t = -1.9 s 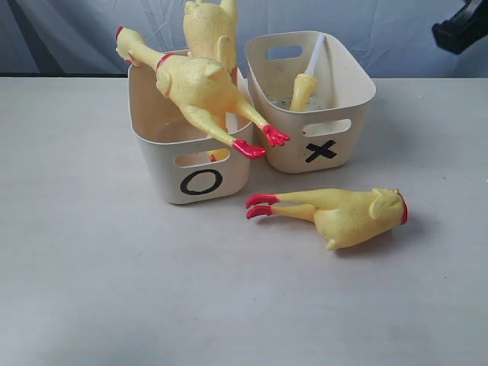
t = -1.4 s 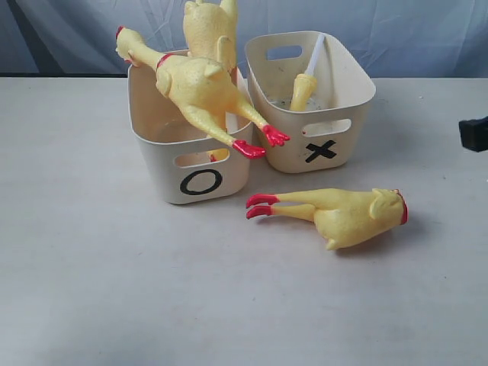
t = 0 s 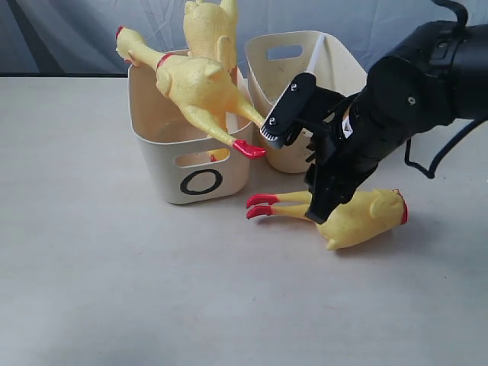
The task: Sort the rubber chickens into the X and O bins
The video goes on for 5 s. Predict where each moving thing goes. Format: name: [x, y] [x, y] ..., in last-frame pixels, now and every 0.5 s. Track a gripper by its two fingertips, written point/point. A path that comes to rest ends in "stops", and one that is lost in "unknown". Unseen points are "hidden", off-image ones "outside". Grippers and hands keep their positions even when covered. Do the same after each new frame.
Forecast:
headless rubber chicken: [345, 214] [344, 214] [343, 209] [343, 210] [346, 214] [347, 216] [346, 215] [344, 214] [348, 224] [346, 228] [350, 225]
robot's right gripper: [316, 194]/[330, 163] [304, 213]/[320, 184] [296, 212]/[310, 184] [303, 204]/[309, 192] [321, 176]/[326, 169] [336, 177]/[351, 148] [299, 212]/[315, 181] [301, 203]/[307, 191] [309, 201]/[323, 175] [303, 211]/[319, 184] [303, 217]/[313, 200]

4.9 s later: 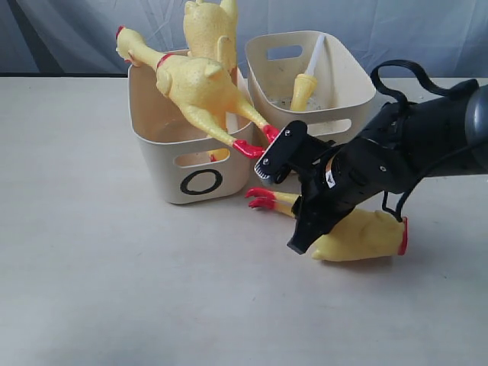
headless rubber chicken: [345, 229] [371, 208] [375, 132] [365, 43] [351, 17] [339, 55] [328, 93] [326, 101] stops
robot's right gripper: [301, 221]/[315, 198] [317, 200]/[329, 184] [384, 90]/[403, 69] outside outside [327, 17]/[344, 21] outside outside [397, 234]/[432, 180] outside [420, 301]/[462, 229]

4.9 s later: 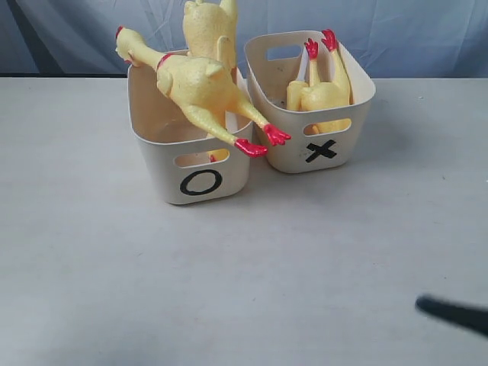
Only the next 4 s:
robot's right gripper: outside/[419, 317] outside outside outside outside outside outside stops

